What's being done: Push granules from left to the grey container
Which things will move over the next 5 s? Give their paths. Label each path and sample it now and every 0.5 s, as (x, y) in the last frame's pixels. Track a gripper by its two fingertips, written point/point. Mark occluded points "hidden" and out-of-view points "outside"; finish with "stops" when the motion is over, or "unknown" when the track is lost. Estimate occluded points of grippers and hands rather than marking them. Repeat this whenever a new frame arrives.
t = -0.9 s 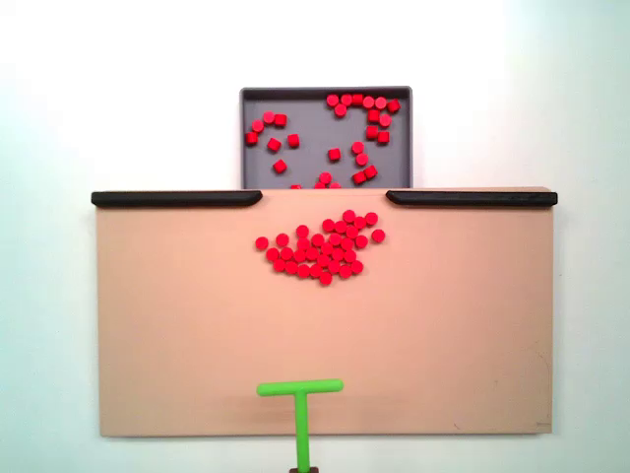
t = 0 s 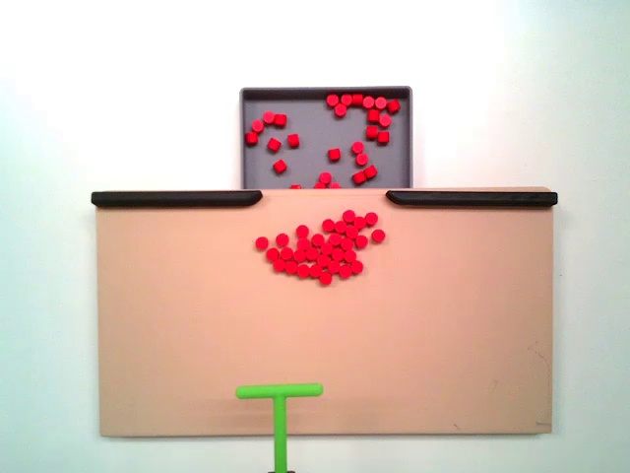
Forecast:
green T-shaped pusher: (280, 413) (280, 413) (279, 413) (278, 413) (278, 413) (218, 428) (236, 414) (199, 331) (181, 276) (201, 269) (229, 262)
robot gripper: outside outside outside outside outside outside (181, 440)/(188, 451) (144, 343)/(147, 355) (127, 278)/(129, 291) (149, 268)/(151, 280) (178, 260)/(179, 272)

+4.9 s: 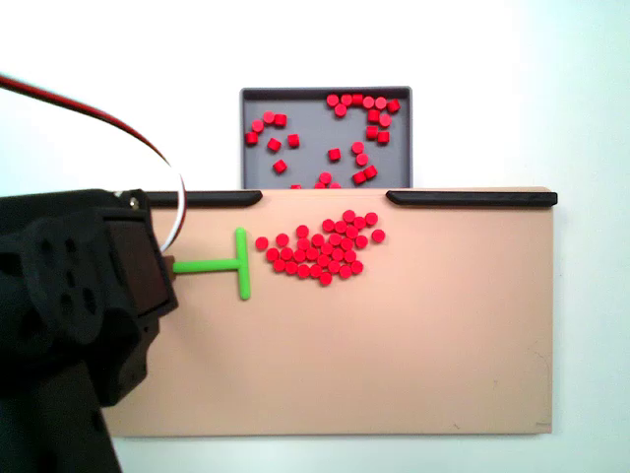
pile of red granules: (324, 248) (326, 248) (330, 247) (334, 244) (337, 240) (342, 240) stops
green T-shaped pusher: (224, 265) (248, 252) (265, 239) (273, 225) (279, 212) (289, 199) (300, 222) (311, 269) (321, 330) (323, 394) (302, 395)
robot gripper: (173, 262)/(174, 274) (199, 253)/(200, 265) (218, 245)/(220, 256) (228, 237)/(232, 248) (237, 229)/(243, 240) (250, 223)/(257, 232) (268, 258)/(277, 265) (287, 322)/(300, 325) (306, 393)/(320, 394) (316, 459)/(330, 458) (300, 459)/(313, 458)

